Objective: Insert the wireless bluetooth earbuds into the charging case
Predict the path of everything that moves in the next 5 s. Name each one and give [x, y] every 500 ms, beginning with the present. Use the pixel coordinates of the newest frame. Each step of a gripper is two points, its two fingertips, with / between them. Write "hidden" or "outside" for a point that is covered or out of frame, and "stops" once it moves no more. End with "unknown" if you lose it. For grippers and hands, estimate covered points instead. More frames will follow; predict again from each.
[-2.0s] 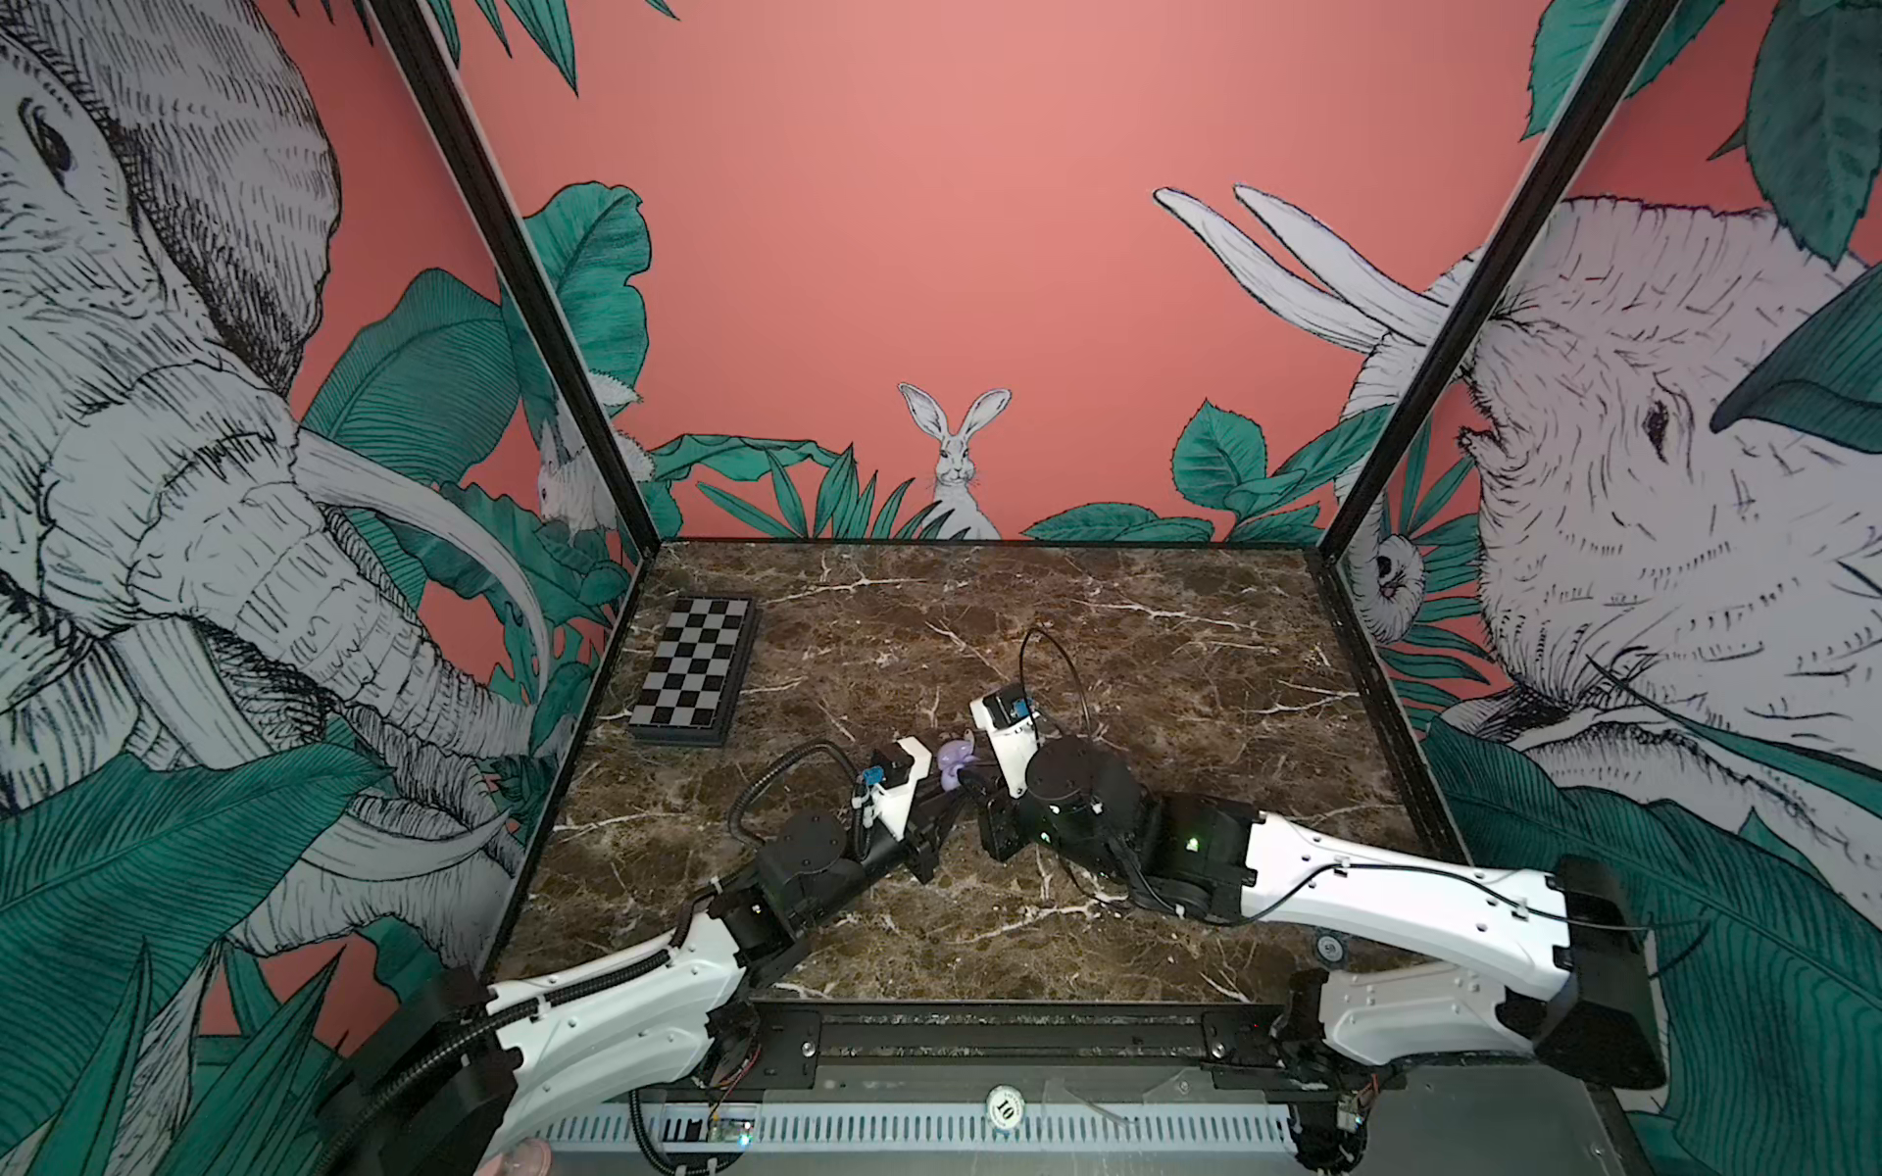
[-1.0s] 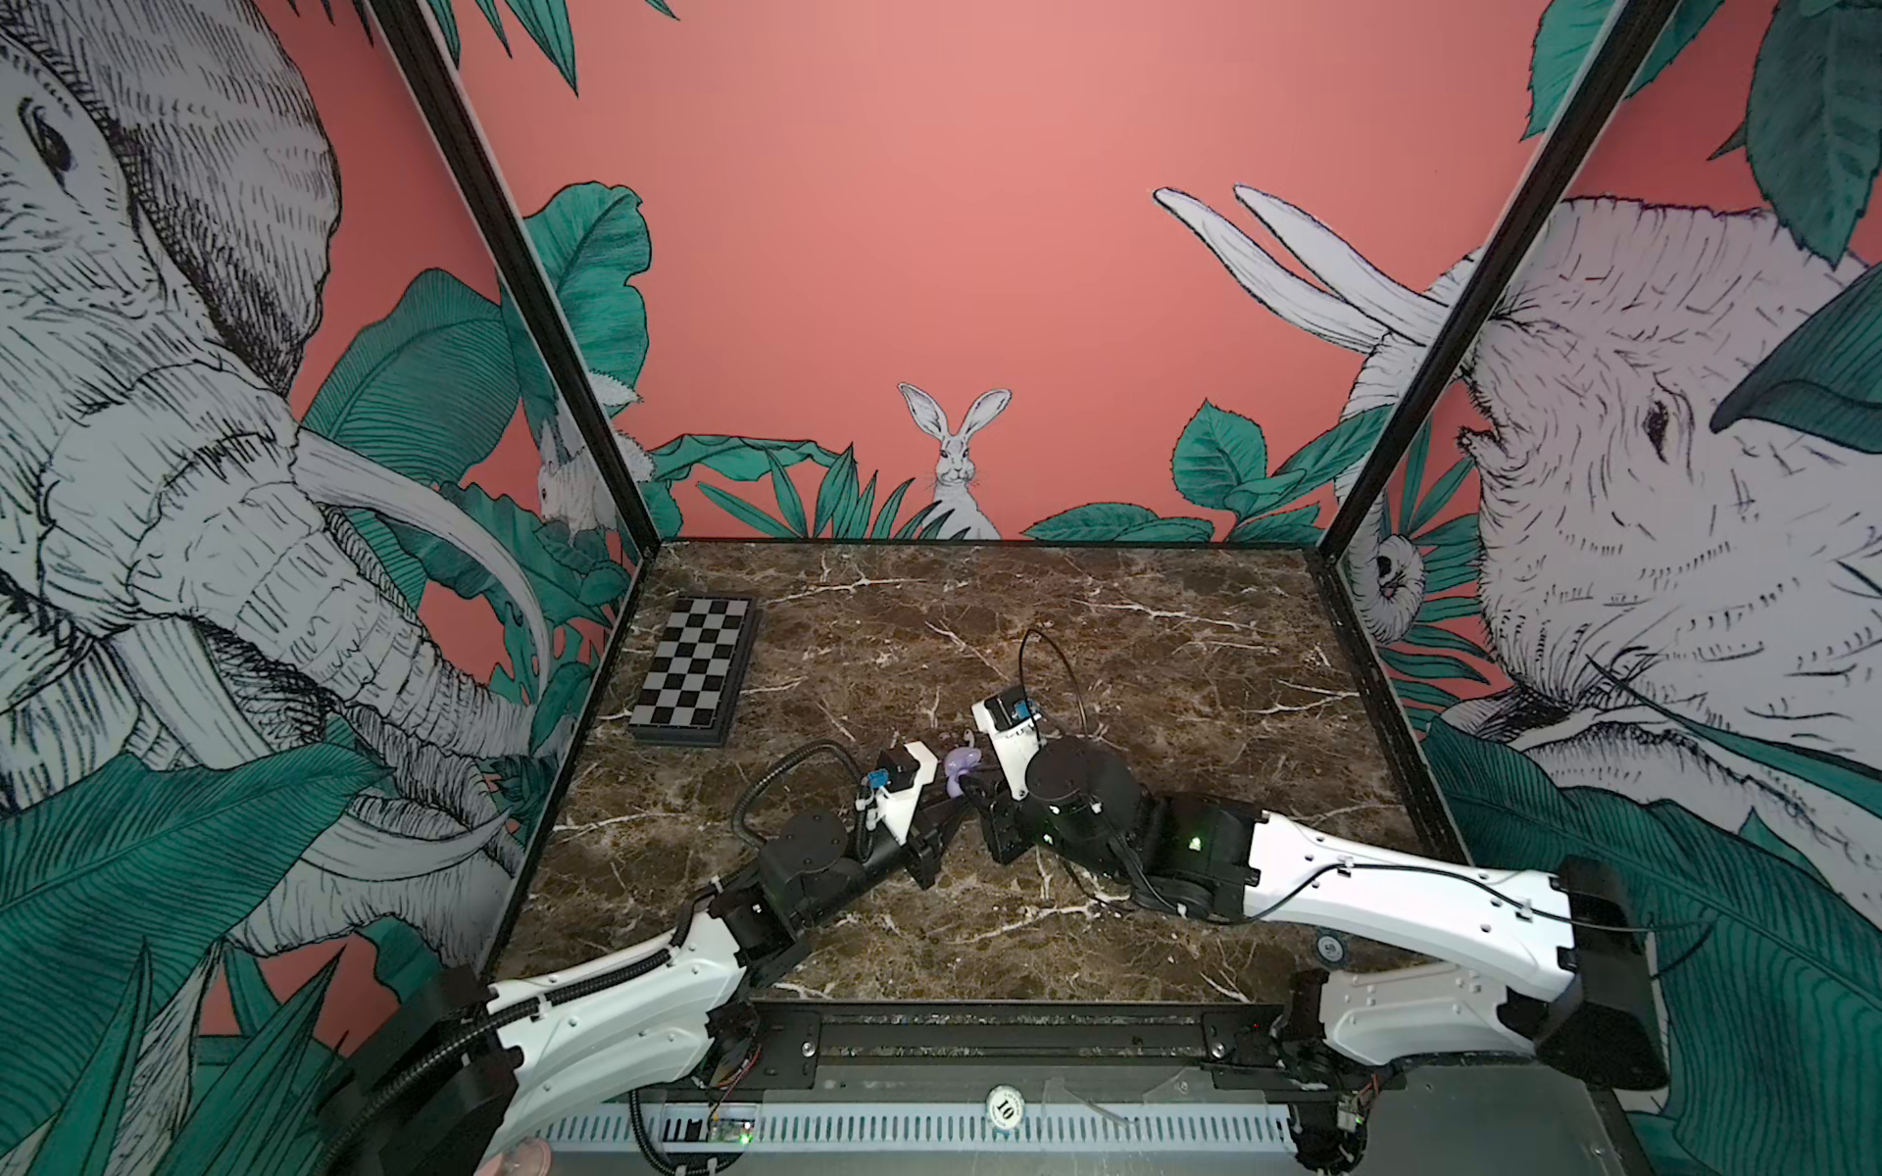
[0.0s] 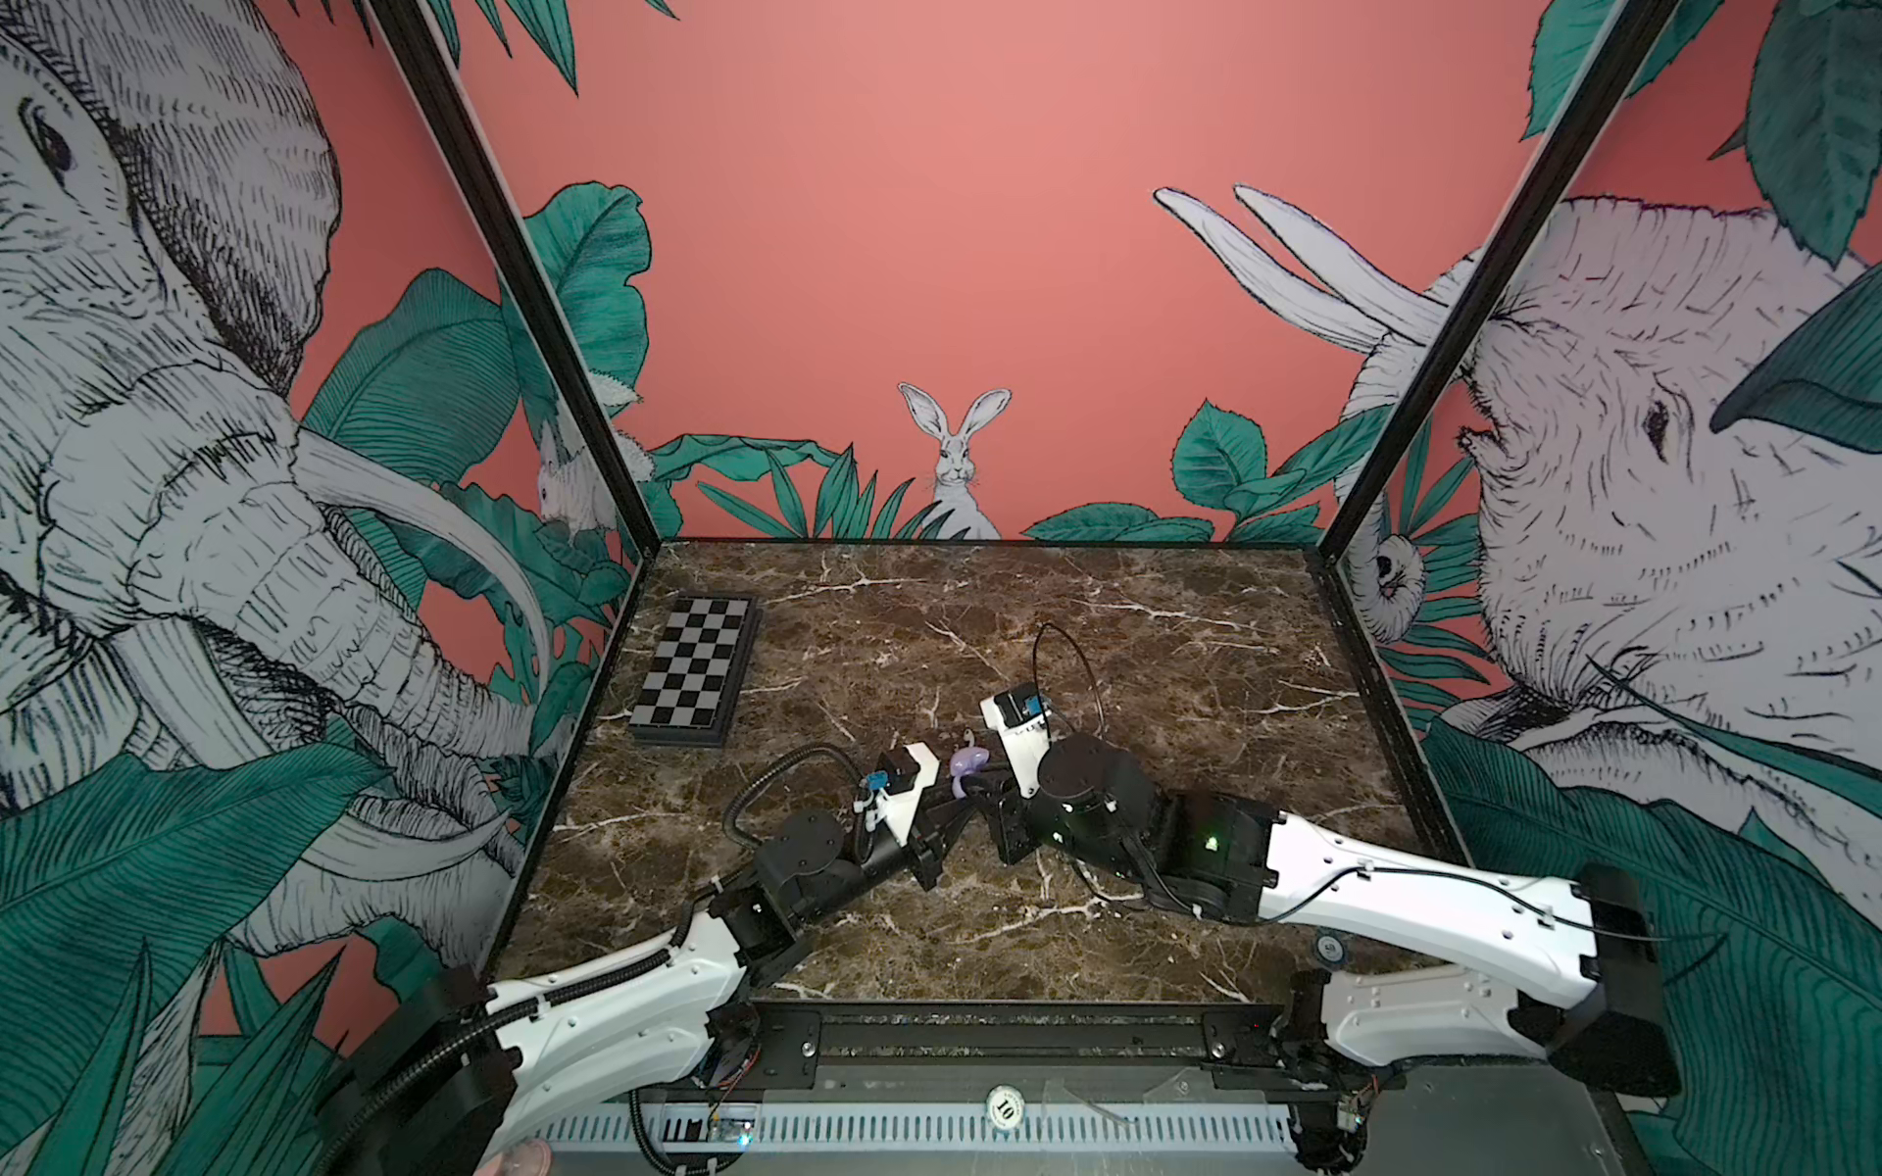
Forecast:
purple earbud charging case: [968, 767] [969, 767] [970, 767] [971, 765] [973, 762] [973, 761] [976, 764] [982, 773] [990, 786] [1001, 800] [1019, 813]
robot's left gripper: [976, 782]/[987, 795] [977, 781]/[988, 794] [977, 781]/[988, 794] [978, 778]/[989, 791] [980, 776]/[991, 790] [981, 777]/[991, 790] [981, 778]/[992, 791] [982, 779]/[993, 793] [987, 787]/[997, 802] [1009, 810]/[1015, 827] [1023, 826]/[1027, 843]
robot's right gripper: [962, 781]/[978, 772] [964, 779]/[982, 769] [964, 783]/[987, 770] [963, 784]/[992, 769] [955, 792]/[984, 778] [950, 797]/[980, 783] [947, 797]/[976, 783] [950, 781]/[986, 762] [1043, 712]/[1117, 682] [1087, 704]/[1155, 690] [1041, 762]/[1084, 748]

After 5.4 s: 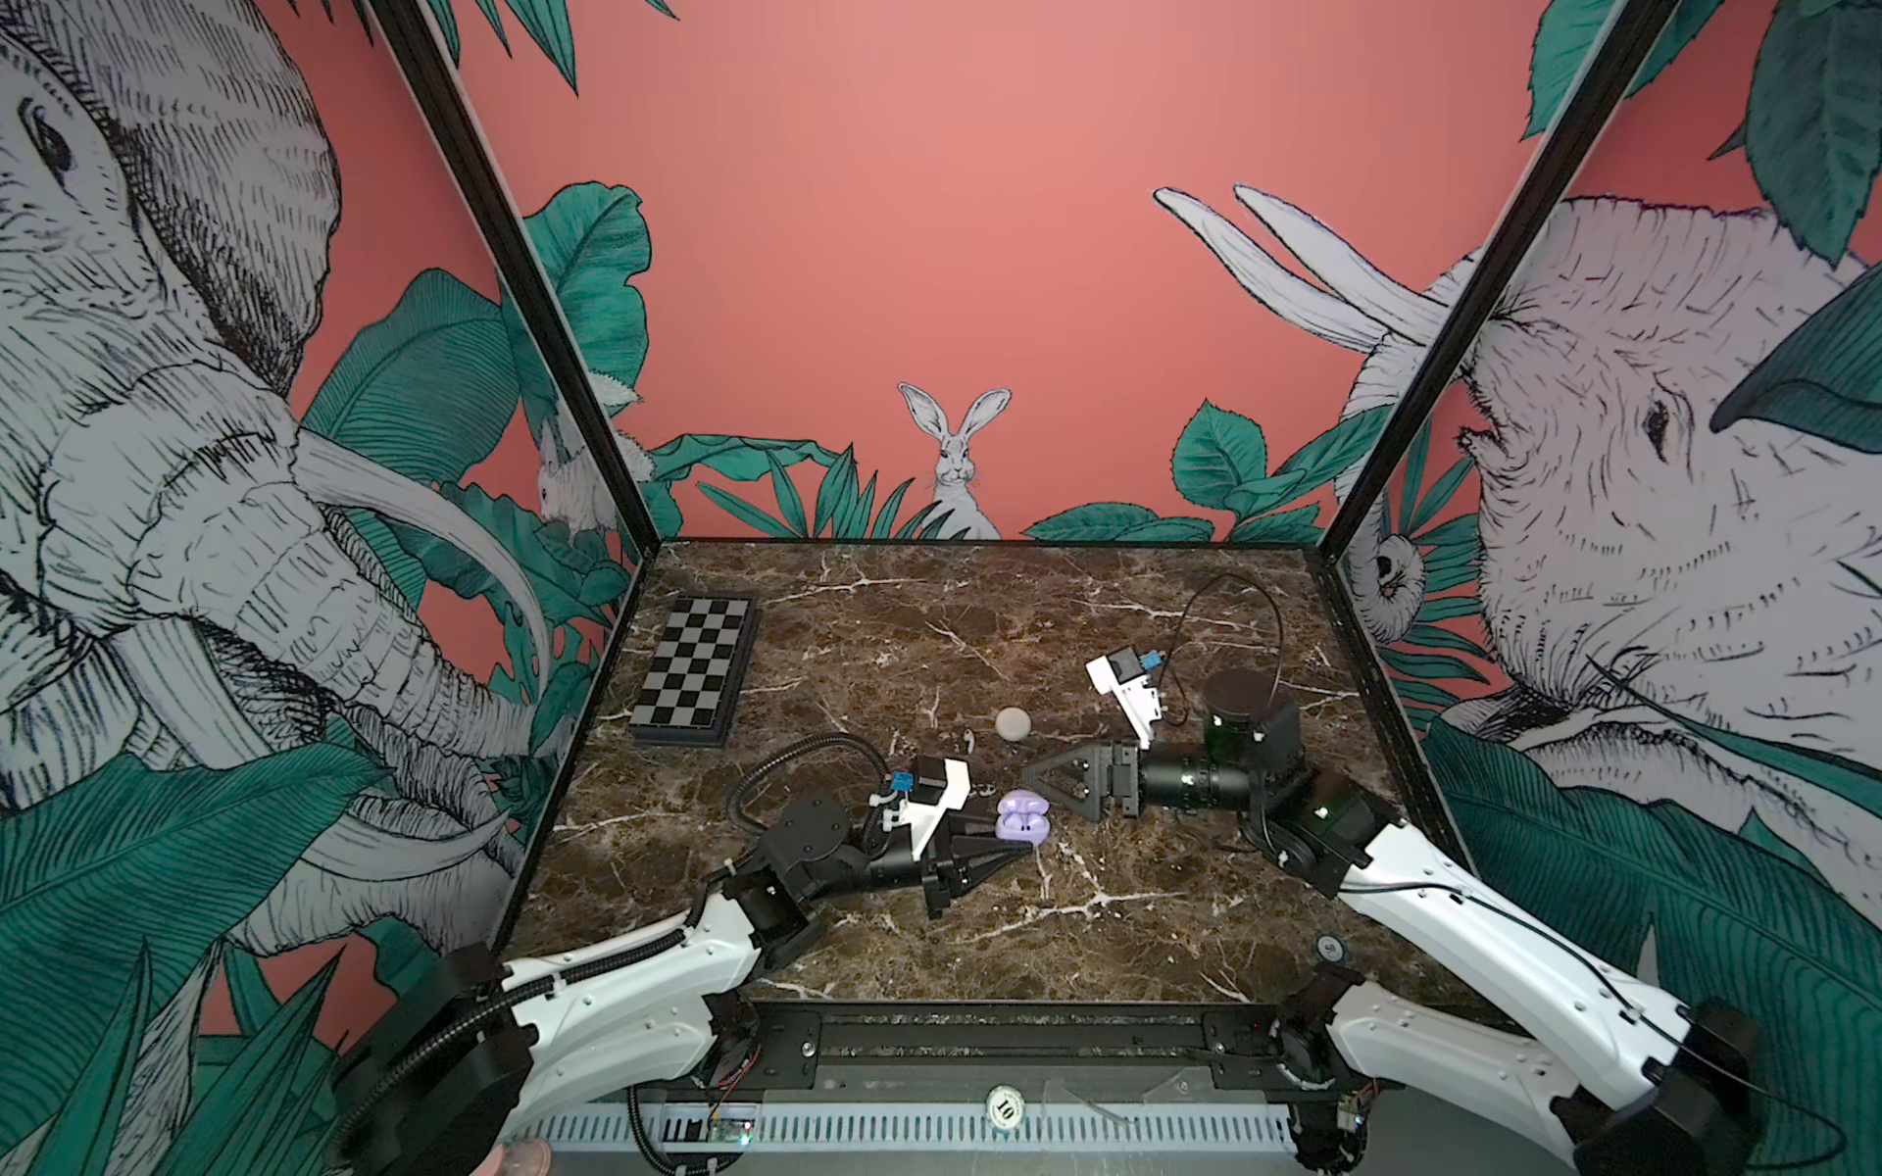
purple earbud charging case: [1023, 817] [1023, 817] [1023, 817] [1023, 817] [1024, 819] [1012, 798] [952, 725] [921, 719] [913, 721] stops
robot's left gripper: [1027, 829]/[1030, 846] [1027, 824]/[1030, 841] [1026, 821]/[1031, 838] [1027, 821]/[1031, 838] [1029, 822]/[1033, 839] [1015, 801]/[1023, 816] [947, 728]/[959, 733] [912, 732]/[924, 733] stops
robot's right gripper: [1023, 777]/[1047, 764] [1018, 811]/[1028, 791] [1020, 833]/[1026, 804] [1027, 841]/[1030, 806] [1033, 847]/[1033, 807] [1091, 754]/[1139, 719] [1089, 760]/[1156, 747] [1084, 764]/[1152, 751] [1073, 777]/[1137, 766] [1066, 781]/[1128, 771] [1059, 780]/[1118, 771]

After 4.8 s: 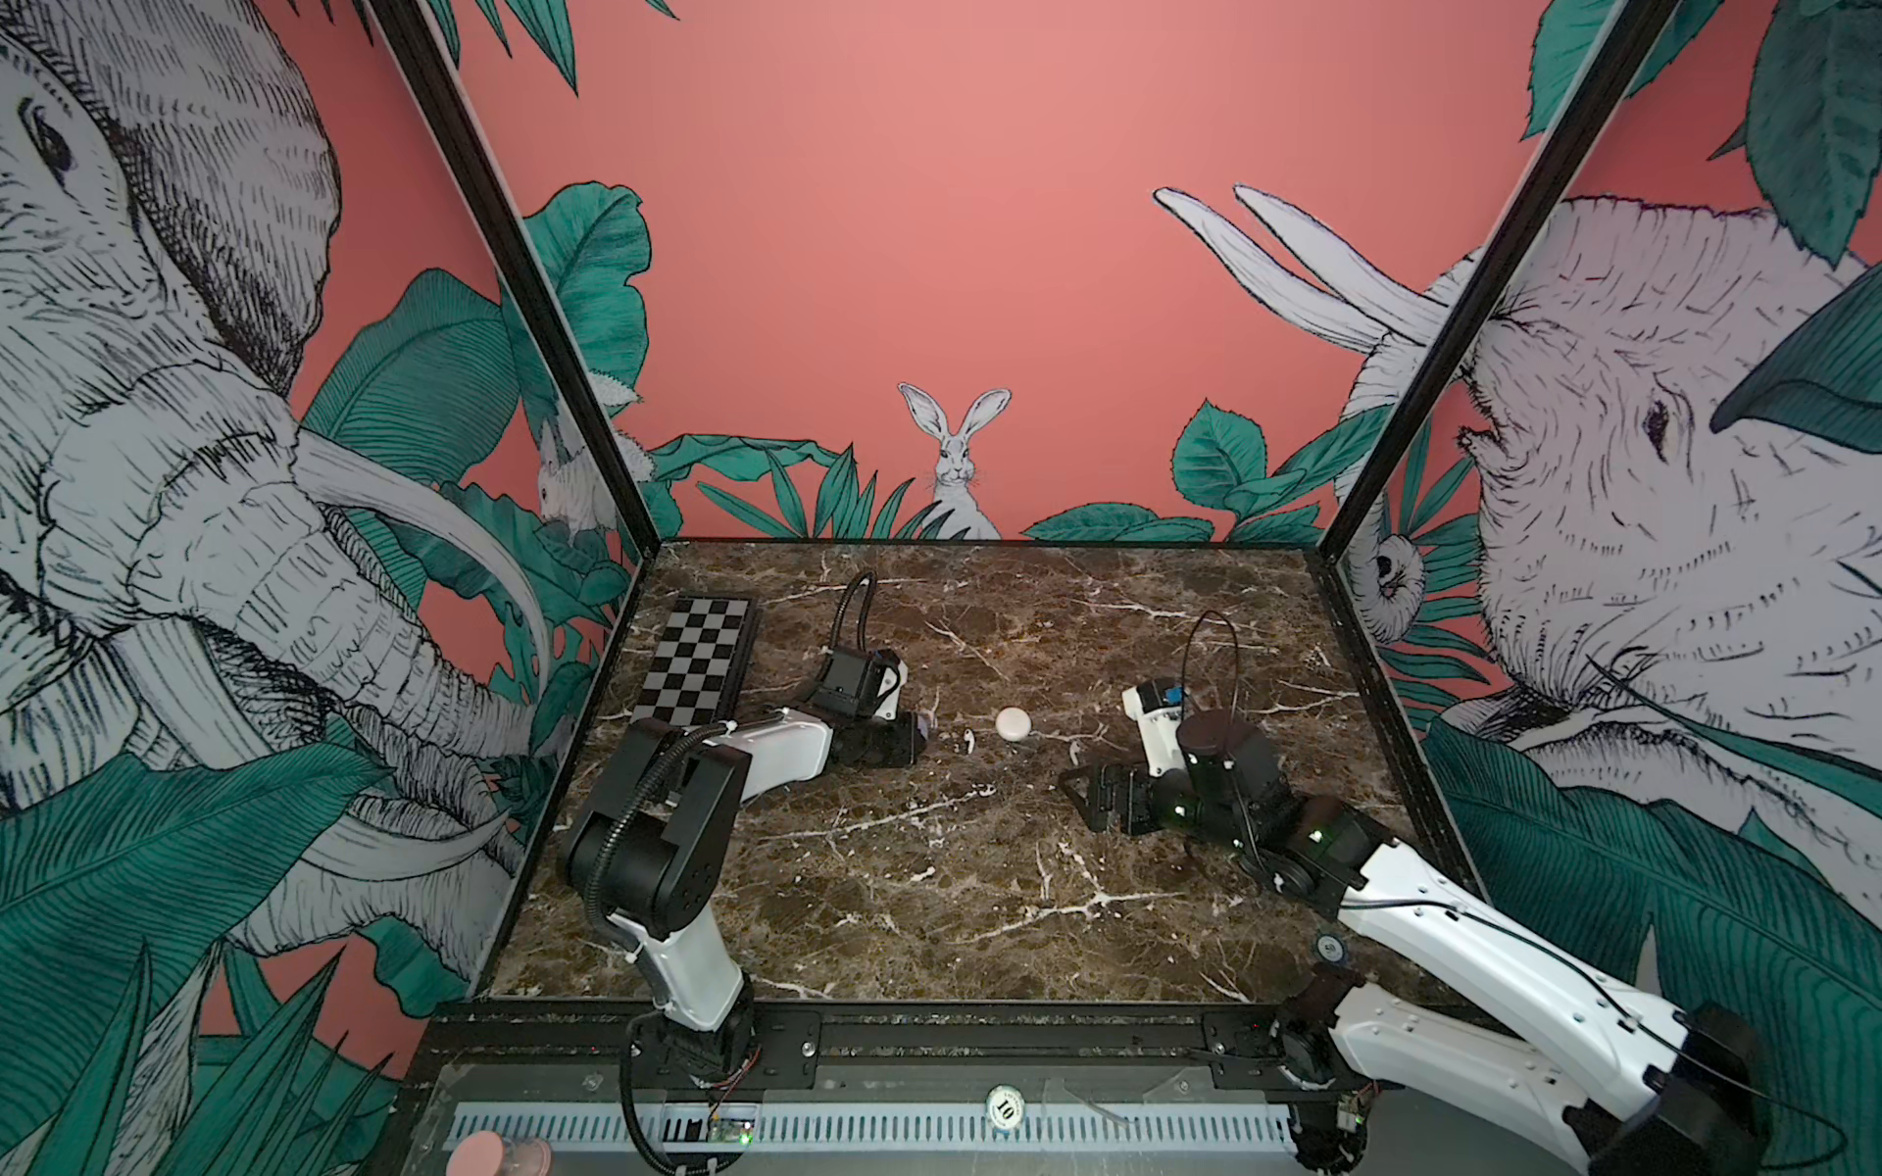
robot's left gripper: [910, 745]/[922, 744] [911, 744]/[923, 744] [909, 746]/[922, 746] [903, 751]/[921, 749] [894, 748]/[919, 747] [878, 749]/[910, 748] [853, 700]/[920, 700] [830, 652]/[903, 654] [832, 699]/[901, 698] [853, 721]/[924, 716] [871, 739]/[942, 723]
robot's right gripper: [1060, 780]/[1122, 770] [1058, 785]/[1117, 776] [1055, 785]/[1114, 776] [1053, 787]/[1111, 779] [1051, 790]/[1108, 781] [1050, 790]/[1107, 781] [1050, 789]/[1106, 780] [1067, 787]/[1130, 779] [1094, 779]/[1168, 770] stops

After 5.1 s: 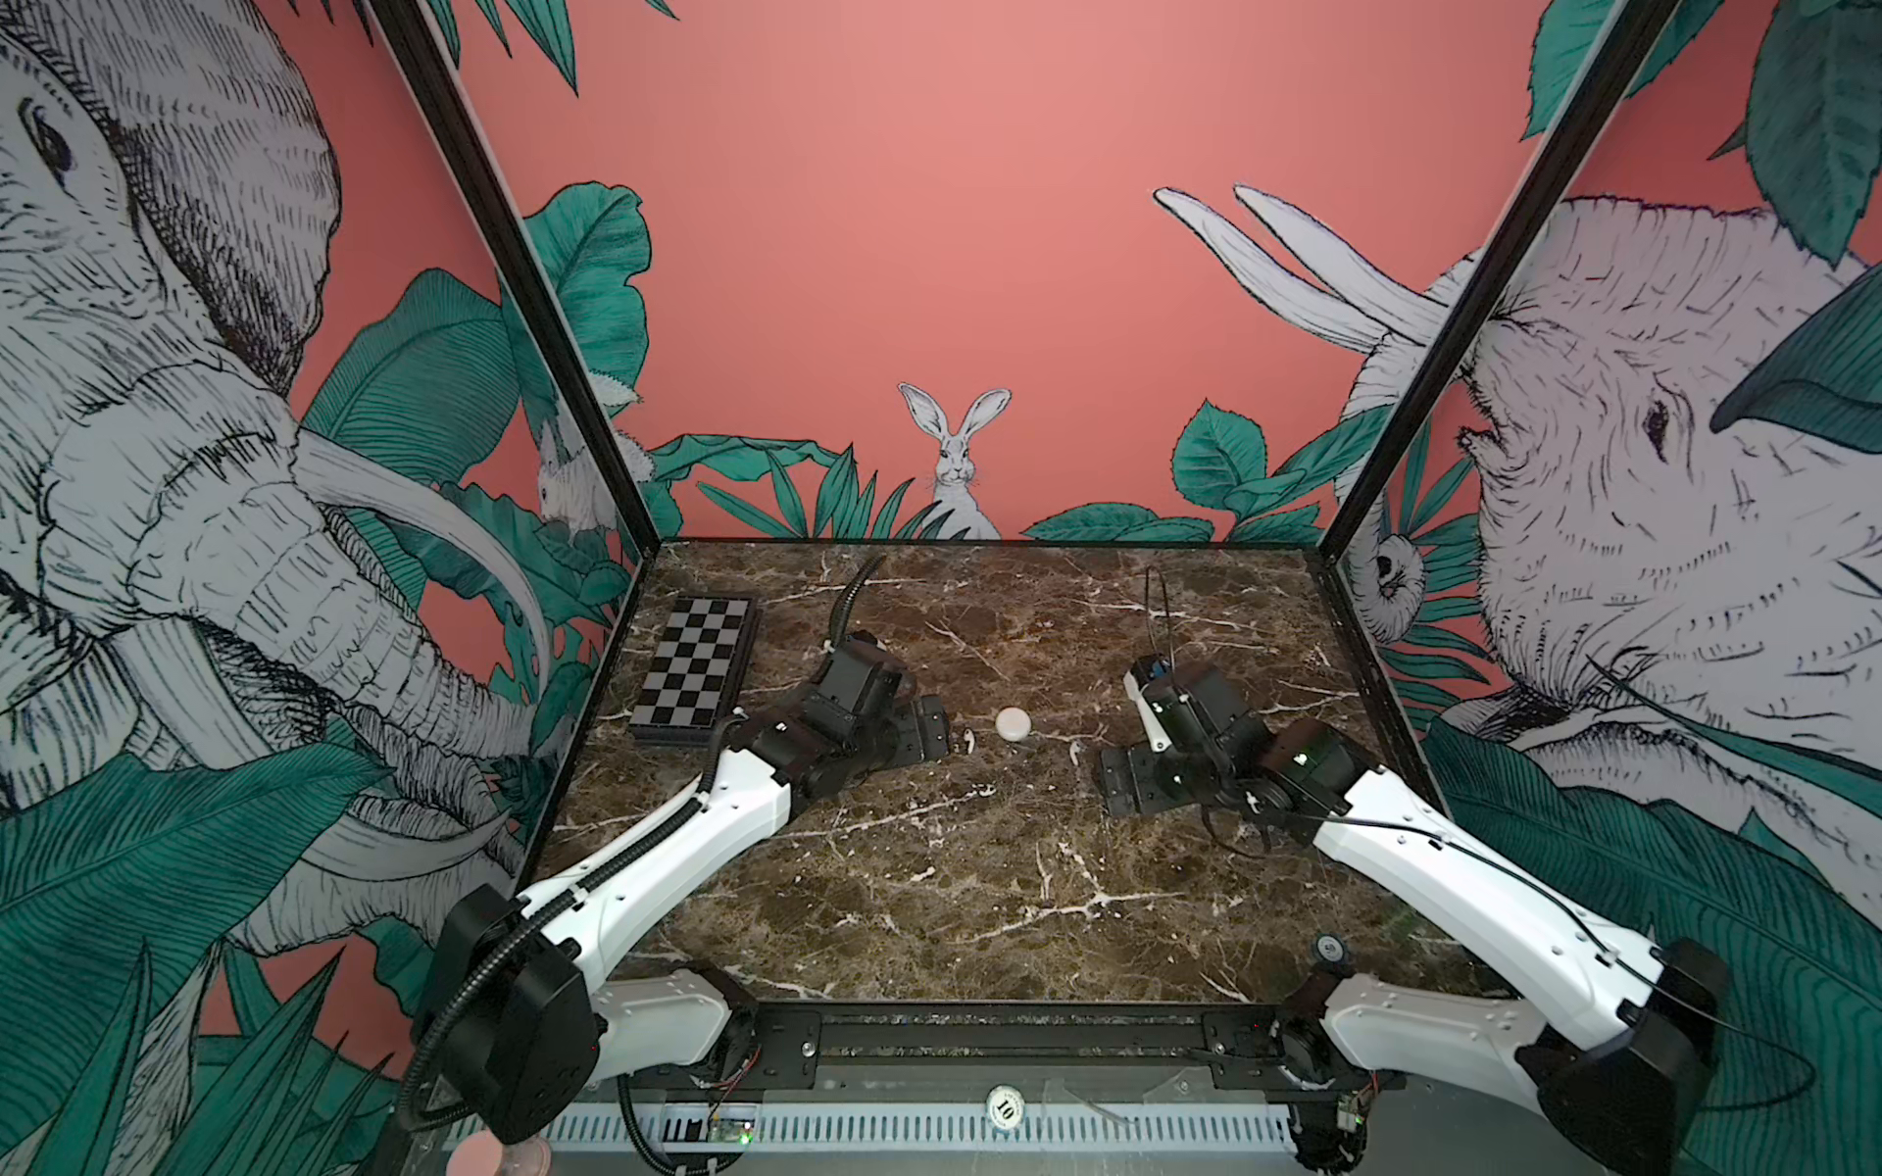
robot's left gripper: [873, 738]/[945, 721] [921, 725]/[992, 705] [968, 720]/[1035, 700] [985, 729]/[1045, 712] [991, 734]/[1041, 719] [996, 733]/[1036, 722] [1000, 732]/[1032, 724] [1000, 725]/[1034, 723] [1010, 674]/[1043, 688] [983, 671]/[1011, 700] [954, 727]/[971, 768]
robot's right gripper: [1097, 775]/[1173, 757] [1115, 770]/[1193, 752] [1142, 776]/[1224, 757] [1149, 786]/[1231, 767] [1148, 788]/[1229, 769] [1148, 789]/[1228, 769] [1147, 788]/[1228, 768] [1148, 787]/[1229, 767] [1169, 782]/[1251, 765] [1168, 786]/[1248, 767] [1136, 791]/[1208, 764]

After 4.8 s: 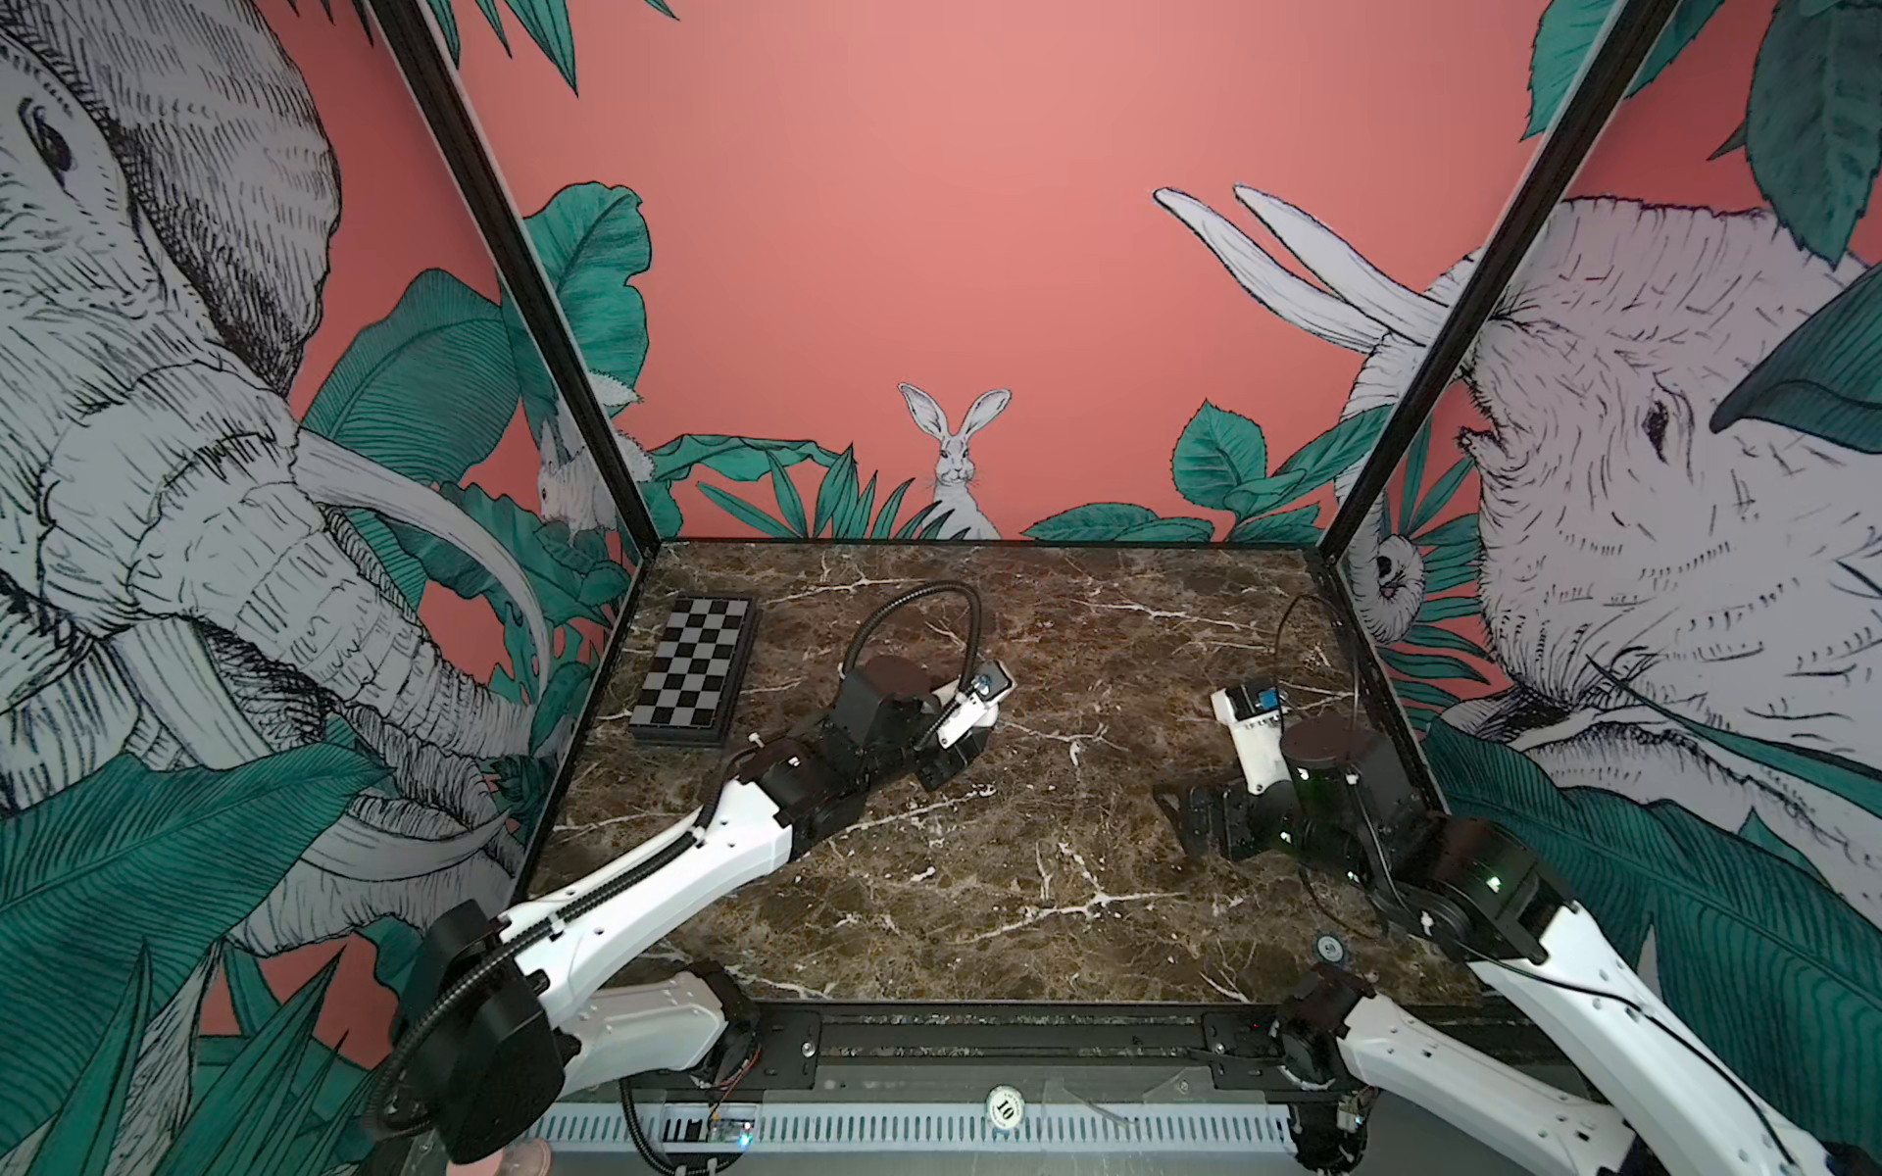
robot's left gripper: [965, 694]/[988, 730] [951, 765]/[963, 809] [982, 800]/[987, 847] [986, 797]/[992, 842] [986, 798]/[992, 843] [987, 794]/[994, 839] [987, 795]/[995, 840] [987, 795]/[994, 840] [986, 794]/[994, 839] [984, 790]/[992, 835] [971, 763]/[991, 830]
robot's right gripper: [1154, 790]/[1230, 766] [1097, 789]/[1158, 758] [1037, 785]/[1087, 762] [1008, 795]/[1046, 785] [994, 810]/[1023, 804] [982, 820]/[1009, 815] stops

